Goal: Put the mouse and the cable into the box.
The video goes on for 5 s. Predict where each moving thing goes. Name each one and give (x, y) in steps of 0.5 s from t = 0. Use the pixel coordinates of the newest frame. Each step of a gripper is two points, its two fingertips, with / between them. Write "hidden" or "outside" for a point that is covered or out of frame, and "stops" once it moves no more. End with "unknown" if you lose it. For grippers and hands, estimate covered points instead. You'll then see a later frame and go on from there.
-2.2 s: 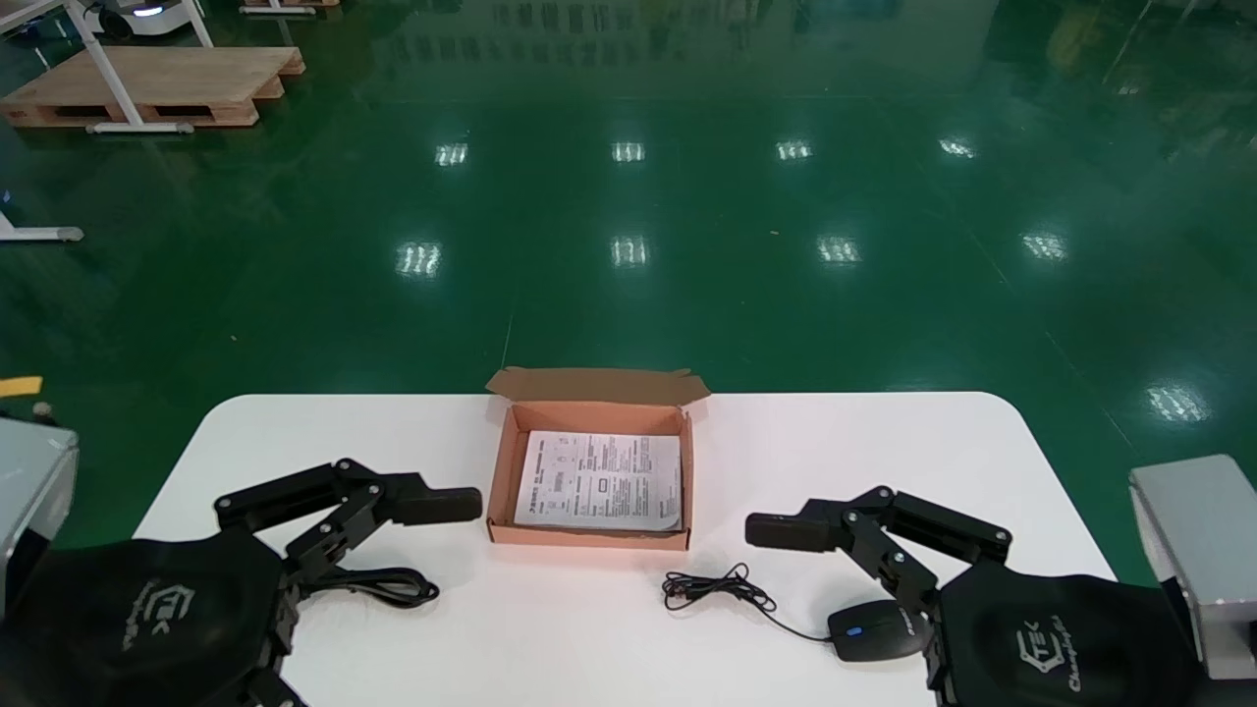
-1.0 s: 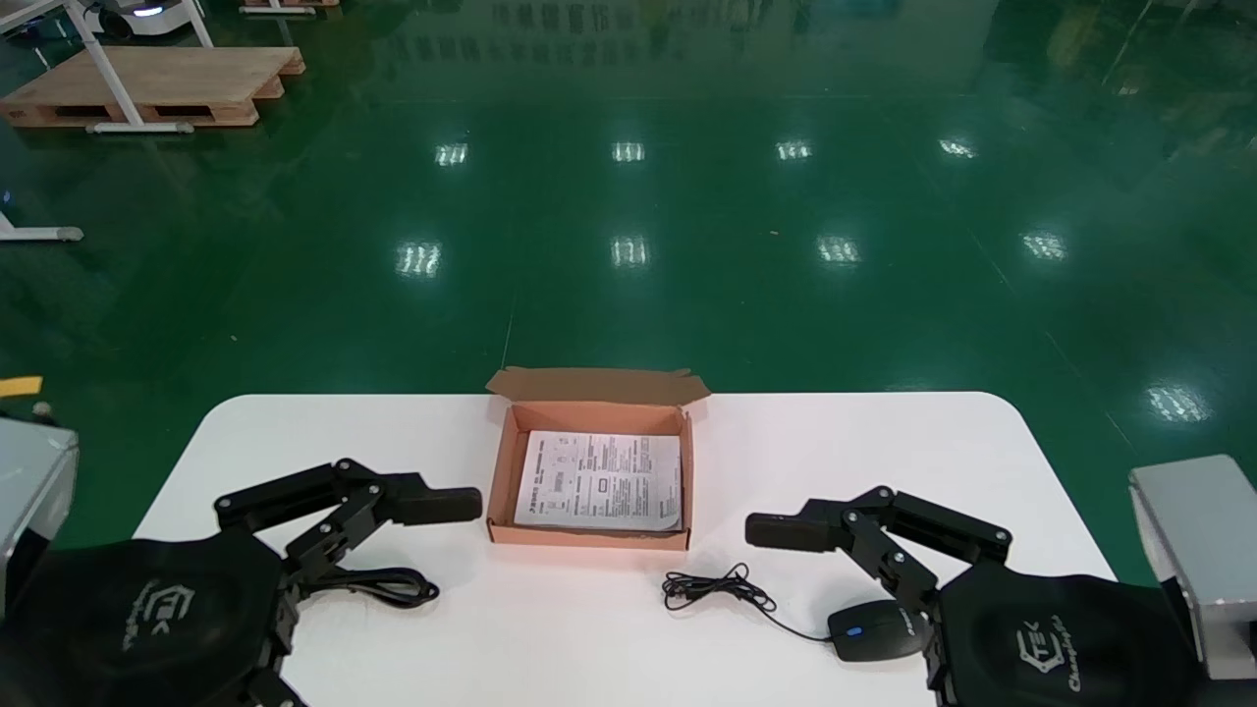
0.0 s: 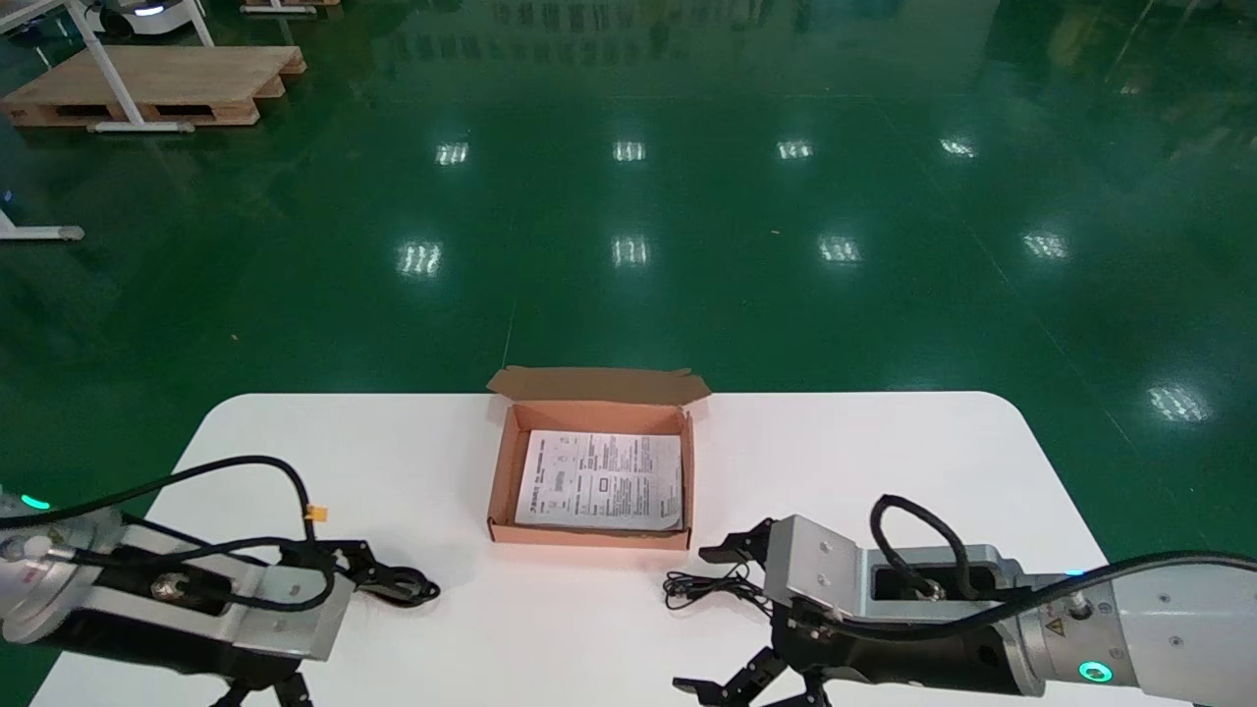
black bundled power cable: (361, 585) (361, 585) (361, 585) (361, 585) (361, 585) (361, 585) (361, 585) (363, 579) (372, 548) (381, 517) (426, 486)
black wired mouse: (864, 626) (864, 626) (864, 626) (864, 626) (864, 626) (864, 626) (864, 626) (864, 626) (864, 625) (864, 623) (868, 594)
robot's left gripper: outside/(387, 613) (344, 637)/(376, 558) (350, 619)/(379, 546) (347, 621)/(376, 548) (347, 620)/(376, 547) (347, 620)/(376, 547) (349, 617)/(376, 549) (357, 607)/(375, 561) (365, 593)/(371, 576) (371, 573)/(375, 563) (490, 457)/(494, 449)
robot's right gripper: (689, 675)/(705, 574) (678, 666)/(693, 565) (699, 674)/(713, 571) (712, 660)/(725, 571) (715, 629)/(726, 555) (716, 629)/(727, 557) (715, 625)/(724, 561) (712, 612)/(718, 572) (713, 599)/(715, 586) (722, 587)/(723, 581) (815, 431)/(817, 425)

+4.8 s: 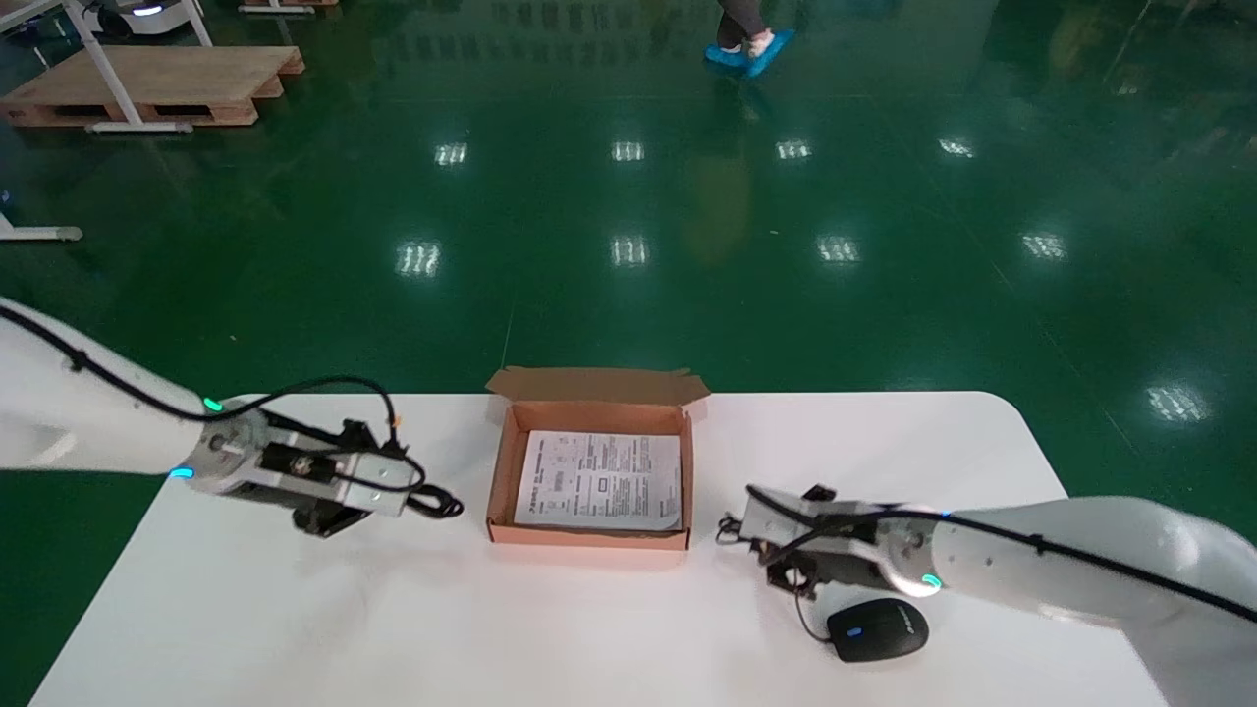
black bundled power cable: (387, 499) (485, 467) (583, 436) (615, 467) (601, 471) (615, 489) stops
black wired mouse: (864, 623) (874, 550) (884, 477) (900, 342) (825, 438) (874, 430) (899, 404) (799, 406) (643, 409) (541, 494) (562, 505)
robot's left gripper: (422, 504)/(426, 495) (573, 433)/(576, 425) (583, 431)/(586, 423) (609, 447)/(613, 441) (605, 463)/(609, 456) (600, 466)/(609, 450) (489, 397)/(500, 355) (354, 347)/(356, 284) stops
robot's right gripper: (769, 517)/(770, 511) (865, 334)/(868, 328) (869, 324)/(873, 318) (870, 324)/(873, 318) (869, 324)/(873, 319) (869, 324)/(873, 319) (854, 334)/(857, 328) (779, 321)/(782, 315) (610, 322)/(611, 315) (544, 442)/(544, 436) (605, 438)/(607, 432)

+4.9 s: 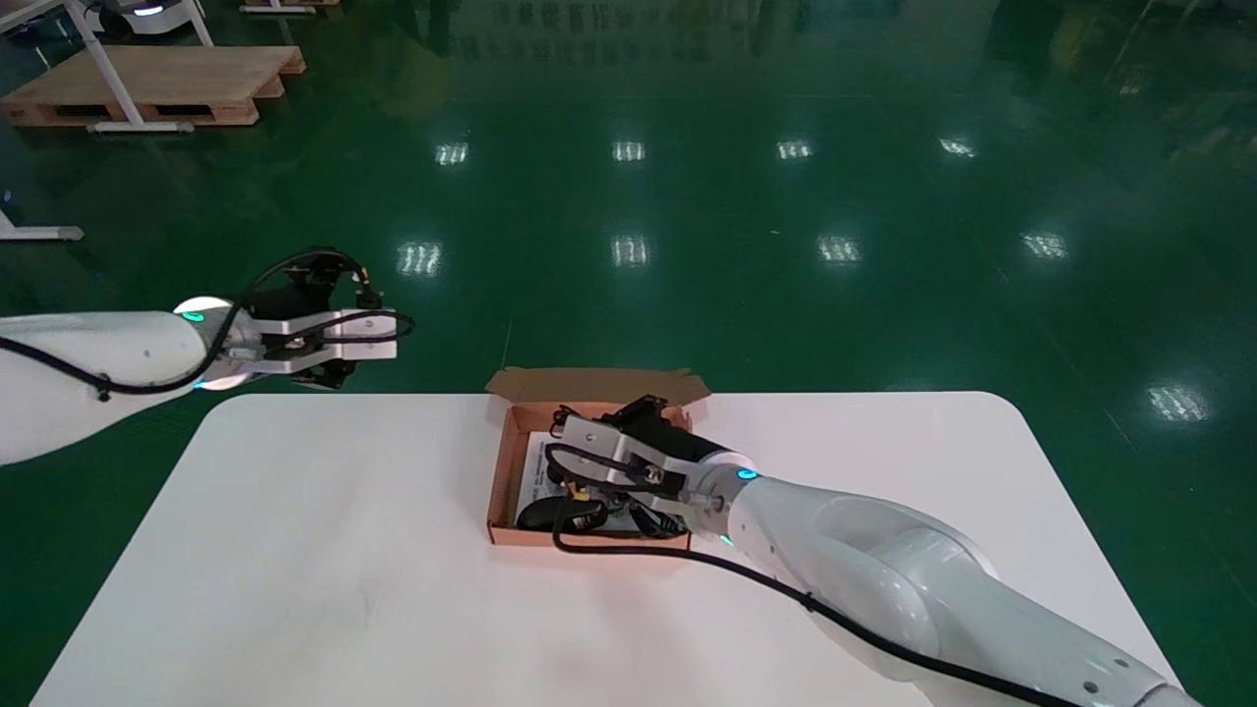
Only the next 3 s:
robot's left gripper: (351, 352)/(353, 284) (349, 352)/(352, 284) (352, 358)/(354, 289) (403, 437)/(391, 368) (472, 504)/(448, 433) (513, 544)/(486, 459) (487, 641)/(477, 499)
robot's right gripper: (599, 439)/(601, 433) (612, 442)/(615, 434) (616, 456)/(623, 432) (649, 533)/(674, 484) (656, 589)/(695, 525) (667, 613)/(705, 530) (732, 695)/(749, 542)

